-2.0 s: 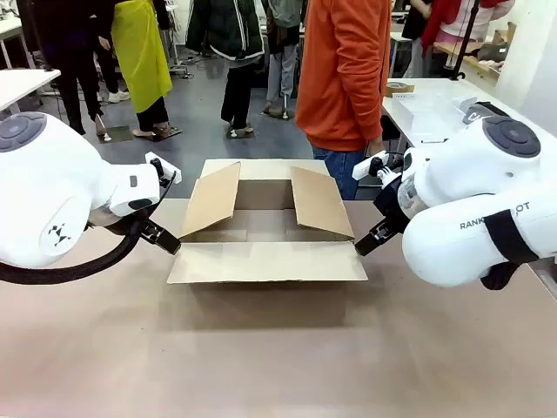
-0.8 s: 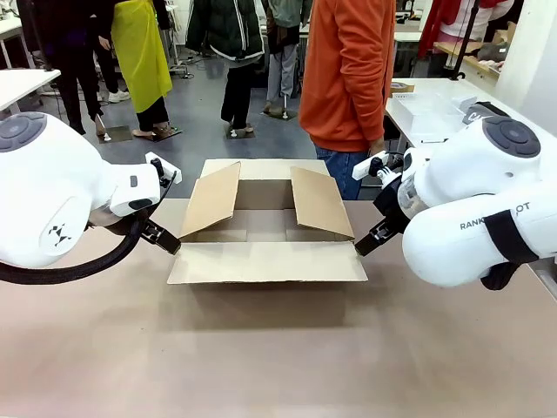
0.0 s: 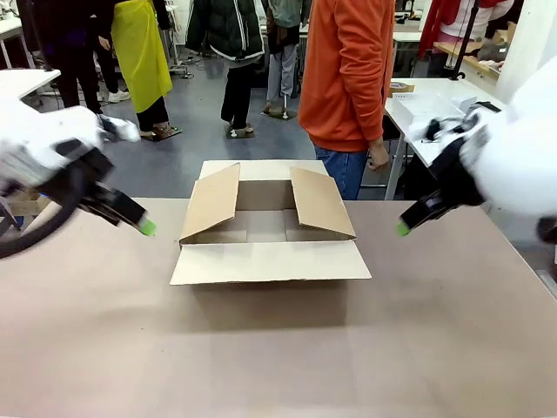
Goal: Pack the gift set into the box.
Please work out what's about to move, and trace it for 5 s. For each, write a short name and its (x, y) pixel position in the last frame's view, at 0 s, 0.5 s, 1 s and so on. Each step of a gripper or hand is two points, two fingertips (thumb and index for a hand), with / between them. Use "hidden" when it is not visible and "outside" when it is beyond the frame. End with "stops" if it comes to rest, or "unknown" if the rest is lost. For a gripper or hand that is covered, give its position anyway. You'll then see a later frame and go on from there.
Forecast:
small white box: (464, 104) (464, 104) (464, 104) (464, 104) (451, 73) (417, 102) (415, 106) hidden hidden hidden hidden
hand on the left: (386, 164)/(379, 169) (386, 165)/(379, 170) (382, 165)/(374, 172) (368, 173)/(359, 179) (379, 171)/(371, 176) (379, 166)/(372, 172) (378, 168)/(371, 174) (378, 168)/(371, 174) (363, 177)/(355, 184) (369, 174)/(362, 180) (371, 172)/(364, 178)
hand on the right: outside outside (451, 85)/(462, 87) (466, 105)/(476, 97) (452, 73)/(467, 61) (413, 100)/(429, 91) (412, 104)/(427, 96) (437, 88)/(459, 79) outside outside (410, 98)/(422, 93)
robot's left gripper: (148, 231)/(119, 221) (14, 175)/(5, 198) outside outside (121, 160)/(99, 190) (221, 184)/(179, 193) (224, 183)/(181, 192) (236, 171)/(193, 169) (245, 173)/(203, 166) (245, 178)/(205, 171) (243, 195)/(205, 189)
robot's right gripper: (436, 216)/(404, 229) (529, 208)/(511, 180) outside outside (421, 210)/(389, 191) (343, 238)/(302, 232) (353, 236)/(312, 229) (352, 236)/(312, 229) (352, 236)/(312, 229) (354, 202)/(314, 197) (351, 209)/(311, 203)

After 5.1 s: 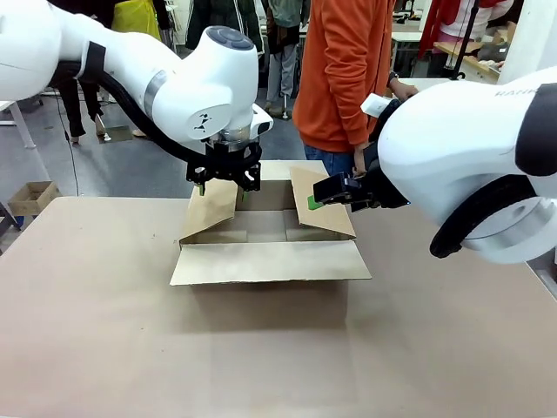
hand on the left: (370, 172)/(363, 178) (367, 170)/(360, 176) (363, 171)/(355, 177) (366, 172)/(358, 178) (371, 172)/(364, 178) (370, 172)/(363, 178) outside outside (382, 174)/(374, 179) (382, 170)/(374, 176) outside
hand on the right: (406, 102)/(418, 96) (412, 94)/(422, 93) outside (438, 90)/(454, 84) outside (436, 91)/(449, 88) outside outside outside outside outside
robot's left gripper: (243, 199)/(204, 193) (239, 199)/(200, 193) (225, 180)/(184, 171) (194, 174)/(151, 167) (178, 184)/(136, 191) (167, 187)/(131, 204) stops
robot's right gripper: (351, 209)/(311, 203) (351, 208)/(311, 203) (352, 208)/(312, 203) (352, 208)/(312, 203) (352, 208)/(312, 203) (352, 208)/(312, 203) (350, 213)/(310, 209) (340, 187)/(299, 189) (344, 177)/(304, 188) (318, 181)/(283, 197) (330, 179)/(297, 196)

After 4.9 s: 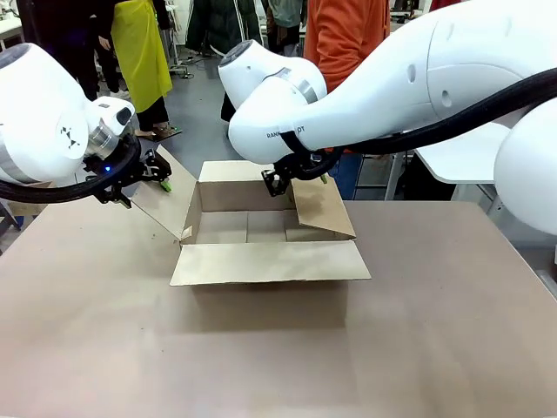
white plastic basket: hidden hidden hidden hidden (399, 92) (383, 89) (379, 103) (335, 103) (274, 108) (260, 197) (264, 222)
gray zippered pencil case: hidden hidden hidden hidden (397, 84) (379, 81) (364, 93) (321, 92) (266, 96) (251, 185) (253, 214)
small white box: hidden hidden hidden hidden hidden hidden (400, 91) (371, 94) (326, 102) (309, 186) (310, 218)
white pen with black cap: hidden hidden hidden hidden hidden hidden hidden (327, 114) (275, 117) (258, 214) (265, 239)
black and red pen: hidden hidden hidden hidden hidden hidden hidden (324, 118) (265, 121) (248, 219) hidden
hand on the left: outside outside (440, 106)/(455, 115) (411, 69)/(419, 78) (383, 79)/(386, 89) (360, 70)/(369, 83) (337, 83)/(343, 98) (285, 80)/(282, 101) (221, 75)/(211, 91) (208, 170)/(189, 187) (220, 206)/(192, 224)
hand on the right: outside outside outside (401, 61)/(413, 56) (408, 66)/(420, 68) (403, 66)/(417, 69) (392, 75)/(409, 82) (380, 81)/(389, 92) (340, 88)/(342, 113) (316, 166)/(330, 185) (311, 200)/(332, 222)
robot's right gripper: (325, 181)/(292, 198) (345, 164)/(311, 180) (385, 148)/(346, 159) (392, 176)/(356, 177) stops

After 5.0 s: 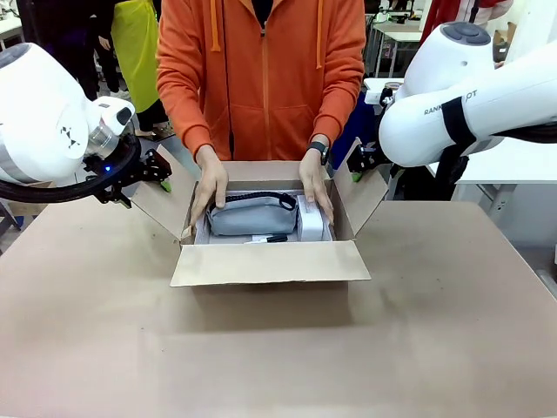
brown cardboard box: (270, 226) (270, 226) (270, 226) (270, 226) (270, 226) (270, 226) (270, 226) (270, 226) (270, 229) (271, 239) (270, 251)
hand on the left: (220, 206)/(192, 224) (238, 151)/(214, 167) outside outside outside (209, 155)/(209, 179) (216, 186)/(219, 209) (156, 237)/(178, 256) (215, 207)/(207, 240) (221, 209)/(191, 235) (247, 192)/(207, 192)
hand on the right: (311, 200)/(332, 222) (291, 145)/(302, 164) outside (329, 176)/(337, 189) (326, 166)/(329, 181) (324, 155)/(322, 173) (325, 173)/(319, 185) (315, 185)/(332, 185) (275, 185)/(287, 189) (281, 190)/(296, 192) (312, 216)/(330, 233)
robot's left gripper: (167, 189)/(129, 204) (167, 187)/(130, 203) (122, 120)/(110, 159) (53, 135)/(76, 180) (39, 117)/(63, 164) (43, 122)/(66, 169) stops
robot's right gripper: (393, 175)/(357, 177) (388, 175)/(352, 175) (406, 118)/(388, 92) (470, 170)/(479, 131) (471, 156)/(481, 116) stops

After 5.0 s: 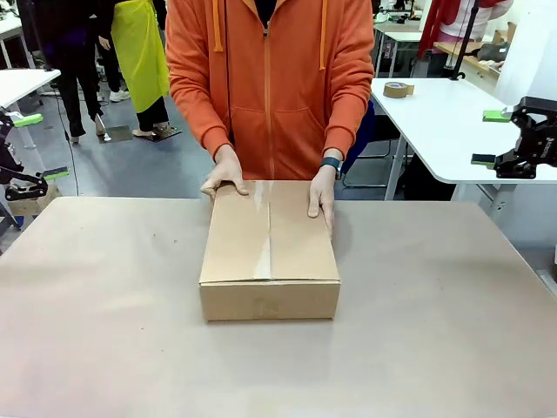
hand on the left: (247, 192)/(207, 192) (246, 192)/(208, 192) (246, 192)/(209, 191) (245, 192)/(209, 190) (245, 192)/(210, 190) (245, 192)/(210, 190) (245, 192)/(209, 190) (245, 192)/(209, 190) (245, 192)/(209, 190) (266, 186)/(244, 189) (301, 171)/(291, 178)
hand on the right: (312, 216)/(330, 233) (308, 207)/(326, 229) (307, 198)/(325, 220) (308, 196)/(324, 217) (308, 196)/(324, 217) (308, 196)/(324, 217) (307, 196)/(324, 216) (307, 196)/(324, 216) (308, 195)/(324, 215) (314, 191)/(325, 206) (334, 167)/(342, 174)
robot's left gripper: (42, 122)/(66, 169) (45, 122)/(68, 169) (185, 161)/(189, 185) (207, 188)/(207, 194) (221, 208)/(222, 185) (228, 225)/(233, 190) (227, 246)/(231, 213) (229, 243)/(233, 212) stops
robot's right gripper: (472, 157)/(482, 117) (469, 157)/(477, 118) (358, 150)/(351, 138) (340, 159)/(333, 156) (305, 200)/(312, 215) (301, 210)/(307, 236) (289, 209)/(289, 235) (294, 211)/(292, 234) stops

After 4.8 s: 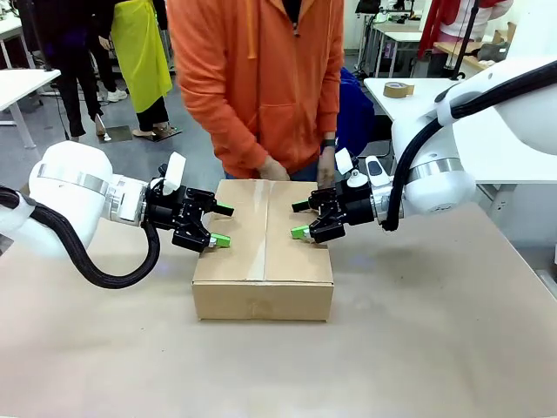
roll of brown tape: (397, 90) (399, 88) (402, 86) (358, 98) (302, 114) (282, 122) (276, 142) (273, 151) (272, 153) stops
hand on the left: (288, 181)/(278, 188) (319, 156)/(311, 164) (351, 131)/(343, 140) (327, 122)/(322, 130) (289, 116)/(288, 124) (281, 161)/(267, 167) (275, 270)/(264, 278) (274, 304)/(263, 314) (293, 296)/(269, 311) (305, 272)/(274, 295) (301, 233)/(275, 266)
hand on the right: (319, 186)/(326, 196) (356, 138)/(365, 141) (392, 91)/(403, 85) (353, 87)/(365, 92) (295, 94)/(308, 115) (279, 108)/(291, 128) (273, 136)/(286, 153) (270, 148)/(282, 165) (270, 151)/(282, 167) stops

